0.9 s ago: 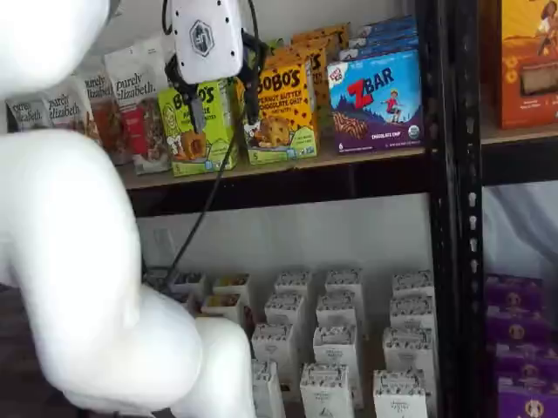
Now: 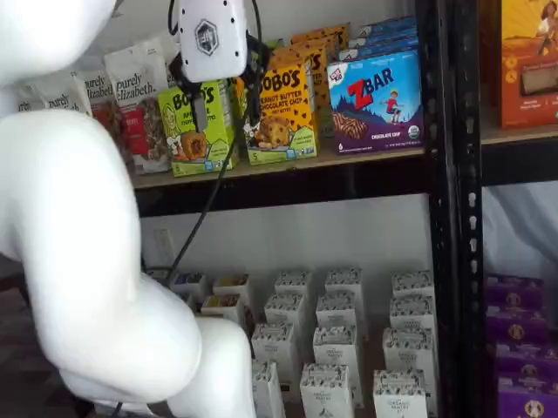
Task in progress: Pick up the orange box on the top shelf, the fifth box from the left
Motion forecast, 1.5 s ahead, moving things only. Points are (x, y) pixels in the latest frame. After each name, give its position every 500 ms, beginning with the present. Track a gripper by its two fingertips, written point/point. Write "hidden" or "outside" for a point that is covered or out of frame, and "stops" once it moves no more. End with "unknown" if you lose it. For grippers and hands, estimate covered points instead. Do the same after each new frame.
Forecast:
gripper: (204, 127)/(253, 123) (228, 123)/(275, 116) (241, 120)/(286, 112) (242, 106)/(286, 99)

